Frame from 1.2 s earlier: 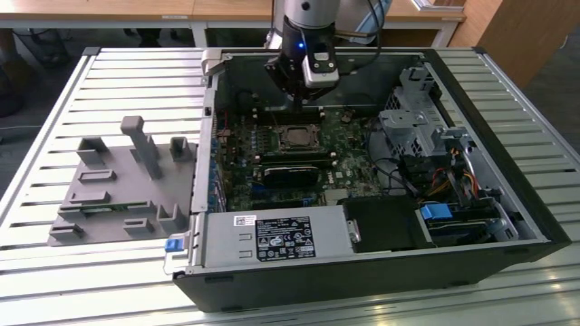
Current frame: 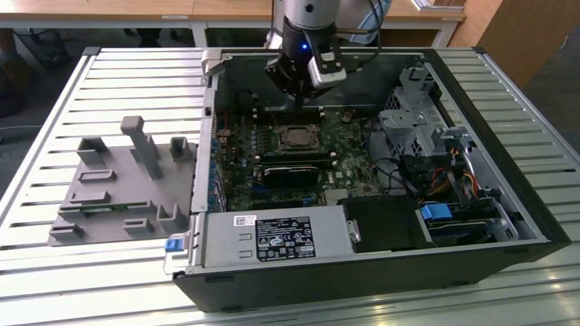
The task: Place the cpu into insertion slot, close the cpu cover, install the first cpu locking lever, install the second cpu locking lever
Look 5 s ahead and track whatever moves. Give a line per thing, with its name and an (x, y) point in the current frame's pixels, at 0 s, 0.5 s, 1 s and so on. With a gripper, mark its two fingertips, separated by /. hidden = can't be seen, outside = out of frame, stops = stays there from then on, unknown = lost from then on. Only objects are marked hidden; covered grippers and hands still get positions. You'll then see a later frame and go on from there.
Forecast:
gripper: (301, 124)/(300, 124) (300, 124)/(300, 124) (300, 124)/(300, 124) (301, 124)/(301, 124) (303, 124)/(302, 124) (299, 125)/(299, 125) (294, 125)/(293, 125) (288, 126)/(287, 126) (282, 126)/(281, 126) (277, 127)/(277, 127) (272, 127)/(271, 127)

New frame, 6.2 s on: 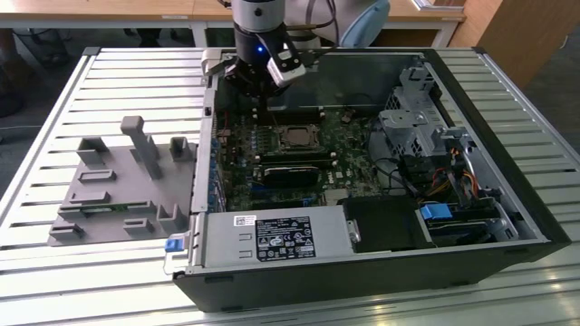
metal cpu locking lever: (275, 119) (276, 118) (277, 117) (279, 117) (294, 119) stops
gripper: (265, 126)/(264, 126) (264, 123)/(263, 123) (267, 121)/(267, 121) (275, 121)/(275, 121) (285, 120)/(285, 120) (287, 120)/(286, 120) (287, 119)/(286, 119) (289, 121)/(288, 121) (291, 123)/(290, 123) stops

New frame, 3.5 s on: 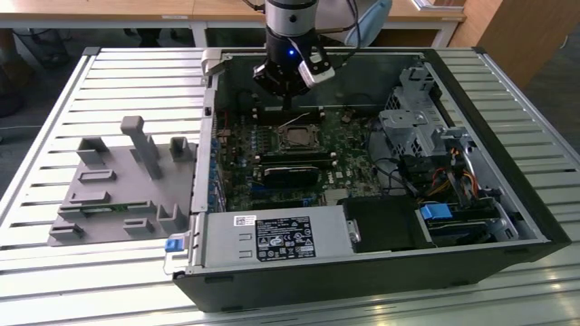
gripper: (289, 121)/(288, 121) (291, 123)/(290, 123) (292, 123)/(291, 123) (293, 124)/(293, 124) (296, 125)/(295, 125) (298, 126)/(298, 126) (301, 126)/(300, 127) (302, 127)/(302, 127) (304, 128)/(303, 128) stops

